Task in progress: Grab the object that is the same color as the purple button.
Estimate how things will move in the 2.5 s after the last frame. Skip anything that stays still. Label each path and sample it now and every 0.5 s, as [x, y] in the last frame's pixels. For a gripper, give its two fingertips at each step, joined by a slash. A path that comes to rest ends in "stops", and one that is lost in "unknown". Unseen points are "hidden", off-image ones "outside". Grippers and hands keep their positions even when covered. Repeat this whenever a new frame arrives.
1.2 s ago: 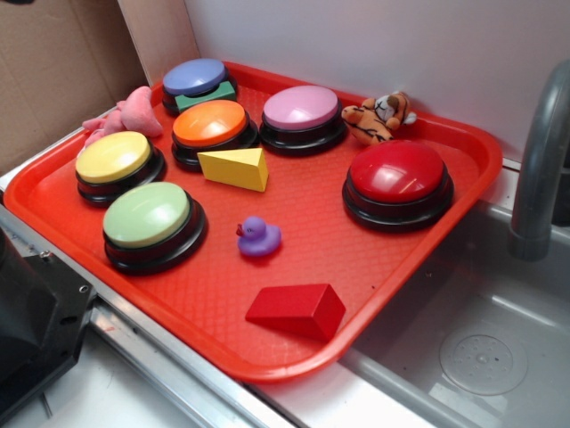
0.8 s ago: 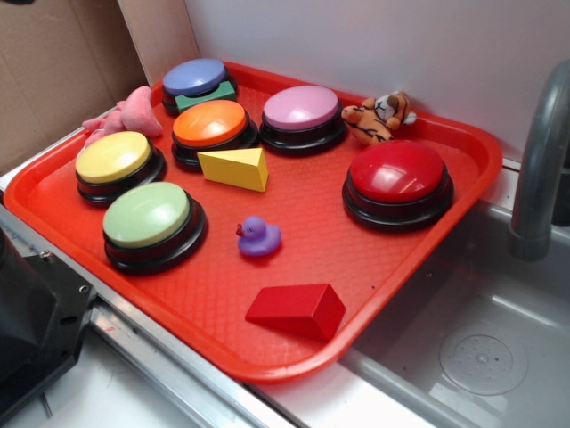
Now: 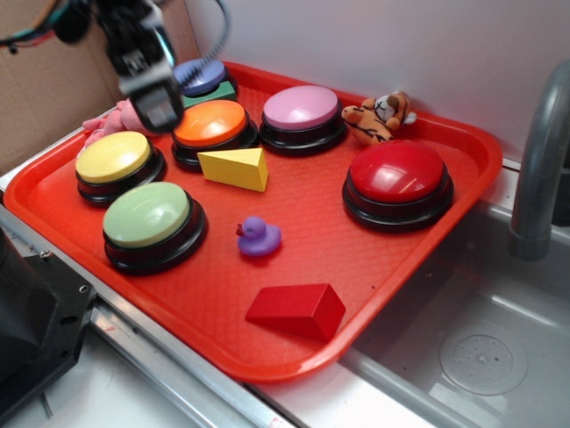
robot's right gripper: [169, 78]/[180, 117] [230, 161]/[237, 201] [253, 223]/[259, 265] [261, 233]/[267, 267] [253, 198]/[267, 230] [218, 93]/[243, 116]

